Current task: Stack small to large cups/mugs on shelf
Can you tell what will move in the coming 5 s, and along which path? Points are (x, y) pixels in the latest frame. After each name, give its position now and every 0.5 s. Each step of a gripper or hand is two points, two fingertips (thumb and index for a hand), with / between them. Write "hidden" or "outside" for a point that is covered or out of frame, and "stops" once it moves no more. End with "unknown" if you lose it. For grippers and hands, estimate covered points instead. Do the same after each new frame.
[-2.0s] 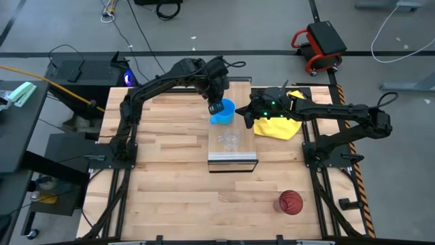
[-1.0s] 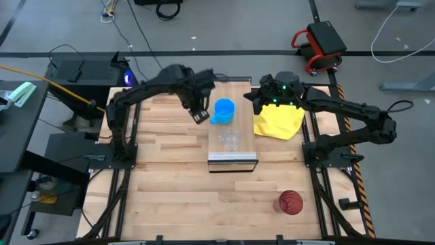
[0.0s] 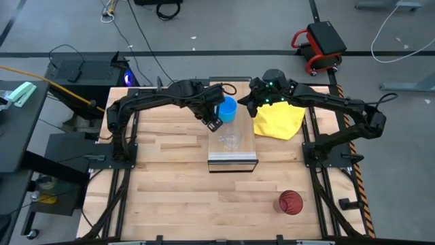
robot's left gripper: (208, 118)/(210, 120) (207, 113)/(209, 115) (204, 113)/(206, 114) (210, 109)/(211, 111) (207, 110)/(209, 111) (209, 116)/(210, 117) (212, 114)/(213, 115) (212, 114)/(213, 116) (206, 116)/(207, 117) (192, 114)/(193, 116) (193, 123)/(195, 124)
robot's right gripper: (237, 102)/(237, 102) (237, 114)/(237, 114) (241, 109)/(241, 109) (240, 104)/(240, 104) (240, 109)/(240, 109) (241, 111)/(241, 111) (241, 114)/(241, 114) (242, 112)/(242, 112) (252, 106)/(253, 106) (277, 124)/(277, 123) (293, 138)/(293, 138)

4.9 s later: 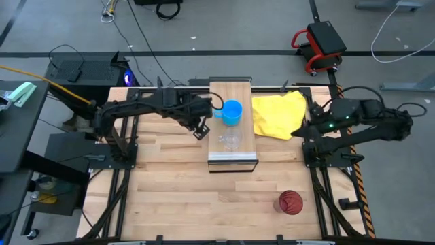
red translucent tumbler: (289, 203) (289, 203) (289, 203) (289, 203) (289, 203) (289, 203) (289, 203) (289, 203) (288, 201) (286, 197) (285, 161)
robot's left gripper: (193, 120)/(194, 122) (191, 128)/(191, 128) (180, 139)/(181, 140) (180, 143)/(182, 145) (183, 147)/(184, 149) (182, 153)/(184, 155) (181, 155)/(184, 158) (181, 155)/(184, 157) (182, 154)/(184, 157) (182, 153)/(184, 154) (183, 151)/(184, 153)
robot's right gripper: (290, 135)/(290, 135) (301, 142)/(301, 141) (307, 140)/(307, 140) (310, 171)/(310, 171) (306, 194)/(306, 194) (301, 194)/(303, 192) (301, 196)/(303, 194) (298, 199)/(301, 197) (296, 196)/(299, 194) (293, 190)/(293, 189) (293, 156)/(293, 156)

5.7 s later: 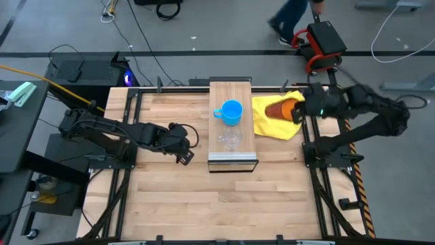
red translucent tumbler: (283, 110) (262, 82) (244, 71) (240, 79) (240, 82) (238, 82) (237, 83) (237, 83) (236, 83) (234, 83) (232, 82)
red and black rolling stool: (320, 47) (320, 47) (320, 47) (321, 46) (325, 39) (337, 23) (347, 20) (368, 34) (394, 53) (424, 80) hidden
hand on the left: (323, 10)/(319, 14) outside (326, 36)/(318, 42) (322, 40)/(316, 45) (322, 35)/(317, 40) (334, 15)/(330, 20) (344, 14)/(338, 19) (366, 30)/(359, 35) (395, 50)/(387, 55) outside outside
hand on the right: outside outside (341, 7)/(342, 12) (340, 19)/(340, 25) (342, 21)/(342, 26) outside outside outside (420, 29)/(426, 30) outside outside
robot's left gripper: (183, 146)/(184, 147) (184, 140)/(184, 140) (184, 138)/(184, 138) (184, 131)/(185, 131) (187, 125)/(188, 125) stops
robot's right gripper: (296, 106)/(296, 106) (279, 72)/(279, 72) (251, 68)/(252, 68) (247, 71)/(247, 71) (247, 72)/(248, 72) (244, 73)/(244, 73) (244, 75)/(244, 75) (243, 74)/(243, 74) stops

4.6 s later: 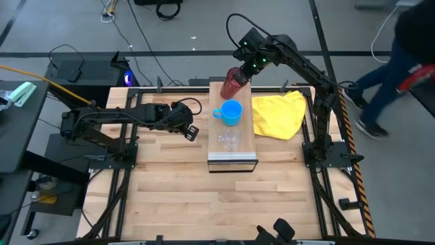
robot's left gripper: (188, 124)/(189, 125) (188, 124)/(189, 125) (188, 124)/(189, 125) (187, 111)/(188, 112) (199, 78)/(199, 78) (209, 77)/(209, 77) (214, 74)/(214, 74) (224, 76)/(224, 76) (221, 80)/(221, 81) (219, 82)/(219, 82) (208, 87)/(208, 87)
robot's right gripper: (241, 76)/(242, 75) (240, 76)/(243, 74) (241, 71)/(243, 69) (248, 65)/(251, 63) (249, 67)/(250, 67) (248, 70)/(248, 70) (241, 77)/(241, 77) (241, 79)/(241, 79) (240, 82)/(240, 82) (245, 81)/(245, 81) (264, 83)/(264, 83)

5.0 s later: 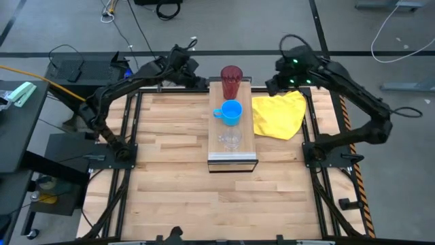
hand on the left: outside outside outside outside outside outside outside outside (389, 81)/(392, 88) (330, 67)/(333, 73) (271, 49)/(274, 54)
robot's left gripper: (208, 87)/(208, 87) (197, 92)/(198, 93) (197, 104)/(198, 104) (200, 102)/(200, 102) (177, 106)/(177, 106) (132, 102)/(131, 103) (117, 108)/(116, 109) (116, 114)/(115, 115) (139, 121)/(138, 122) (150, 126)/(150, 127) (158, 130)/(158, 130)
robot's right gripper: (264, 83)/(264, 83) (288, 97)/(288, 97) (281, 124)/(281, 124) (314, 109)/(314, 108) (342, 103)/(341, 103) (364, 101)/(363, 100) (362, 104)/(360, 104) (349, 116)/(348, 116) (327, 129)/(325, 129) (313, 137)/(312, 137) (296, 146)/(296, 145)

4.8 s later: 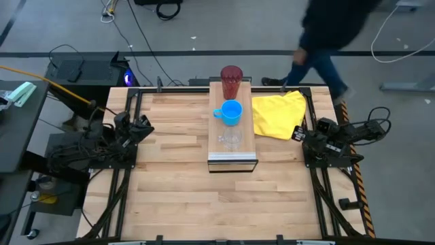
hand on the left: (294, 59)/(298, 64) (235, 34)/(239, 38) (175, 9)/(179, 13) outside outside outside outside outside outside (4, 224)/(9, 229) (4, 224)/(8, 229)
robot's left gripper: (154, 128)/(153, 129) (159, 129)/(159, 130) (165, 134)/(165, 135) (167, 135)/(167, 137) (165, 124)/(165, 125) stops
robot's right gripper: (307, 140)/(306, 140) (288, 146)/(287, 145) (274, 150)/(274, 150) stops

